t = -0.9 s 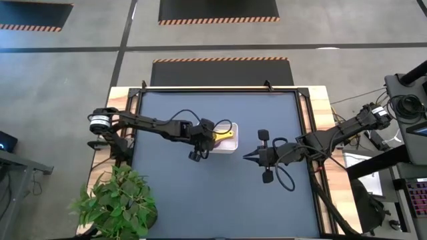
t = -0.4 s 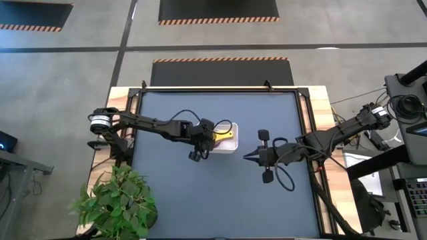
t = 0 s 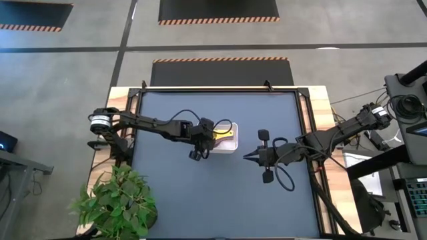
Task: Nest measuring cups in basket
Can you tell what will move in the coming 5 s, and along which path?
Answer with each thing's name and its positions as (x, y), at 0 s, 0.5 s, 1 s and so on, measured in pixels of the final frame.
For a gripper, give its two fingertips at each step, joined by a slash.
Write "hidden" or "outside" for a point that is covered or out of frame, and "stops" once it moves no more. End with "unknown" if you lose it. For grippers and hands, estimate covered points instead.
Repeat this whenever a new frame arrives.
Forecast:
robot's left gripper: (213, 140)/(211, 145) (212, 139)/(211, 144) (212, 140)/(210, 145) (208, 132)/(207, 138) (196, 132)/(195, 135) (183, 134)/(183, 136) (169, 133)/(169, 135) (156, 132)/(156, 134) (153, 130)/(153, 132) (158, 133)/(158, 135) (162, 135)/(162, 137)
robot's right gripper: (244, 157)/(244, 157) (244, 157)/(244, 157) (244, 157)/(244, 157) (243, 157)/(243, 157) (242, 152)/(242, 152) (247, 147)/(247, 147) (252, 138)/(252, 138) (257, 134)/(257, 134) (270, 132)/(270, 132) (280, 130)/(280, 130) (279, 132)/(279, 132)

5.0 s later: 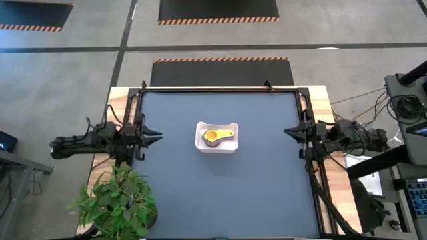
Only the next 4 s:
robot's left gripper: (162, 135)/(162, 137) (168, 139)/(168, 141) stops
robot's right gripper: (279, 132)/(279, 132) (272, 139)/(272, 139) (269, 137)/(269, 137) (270, 132)/(270, 132) stops

